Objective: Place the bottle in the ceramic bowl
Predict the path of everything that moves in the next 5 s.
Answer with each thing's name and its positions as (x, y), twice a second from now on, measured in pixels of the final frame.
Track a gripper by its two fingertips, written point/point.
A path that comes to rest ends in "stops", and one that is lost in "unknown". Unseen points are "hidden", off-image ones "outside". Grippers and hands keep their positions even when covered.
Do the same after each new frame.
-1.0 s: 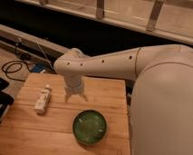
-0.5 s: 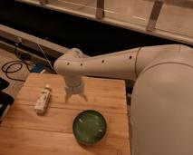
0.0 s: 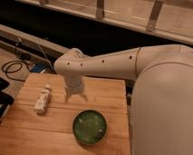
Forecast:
robot's right gripper: (68, 102)/(87, 100) (68, 102)/(87, 100) (68, 102)/(87, 100) (64, 99)/(82, 96) (45, 94)/(63, 88) (38, 92)/(56, 86) (33, 95)/(52, 89) (29, 104)/(47, 97) (29, 104)/(47, 97) (34, 105)/(51, 99) (34, 105)/(51, 99)

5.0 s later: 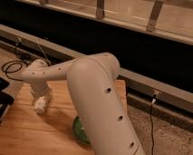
small white bottle: (43, 100) (43, 100) (43, 100) (43, 99) (45, 92) (52, 91) (64, 93) (70, 94) (70, 94) (75, 105) (81, 119)
robot's right gripper: (34, 105)/(51, 99) (33, 107)/(51, 101) (34, 108)/(50, 104) (41, 106)/(44, 105) (45, 100)/(46, 100) (54, 97)/(55, 96) (67, 100)/(68, 100) (72, 102)/(74, 102) (72, 102)/(74, 102) (78, 110)/(80, 110) (86, 128)/(87, 127)

